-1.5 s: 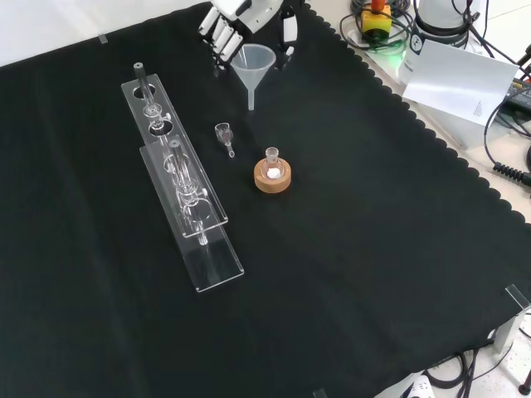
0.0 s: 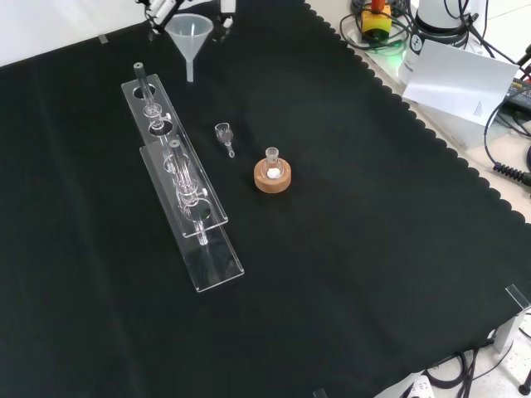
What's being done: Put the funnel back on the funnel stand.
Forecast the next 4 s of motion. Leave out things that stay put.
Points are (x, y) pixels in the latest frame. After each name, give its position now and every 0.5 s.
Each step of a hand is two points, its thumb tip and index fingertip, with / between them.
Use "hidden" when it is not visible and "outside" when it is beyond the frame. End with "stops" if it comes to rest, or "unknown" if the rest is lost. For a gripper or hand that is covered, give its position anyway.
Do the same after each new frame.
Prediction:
translucent plastic funnel: (189, 38) (160, 36) (138, 40) (132, 50) (136, 59) (138, 62) (139, 67) (141, 81) (142, 81)
white five-fingered robot hand: (217, 39)/(162, 39) (187, 37)/(132, 37) (165, 41)/(110, 42) (160, 50)/(105, 52) (164, 59)/(108, 62) (166, 62)/(109, 67) (169, 66)/(108, 71) (176, 66)/(108, 71) (181, 64)/(109, 68)

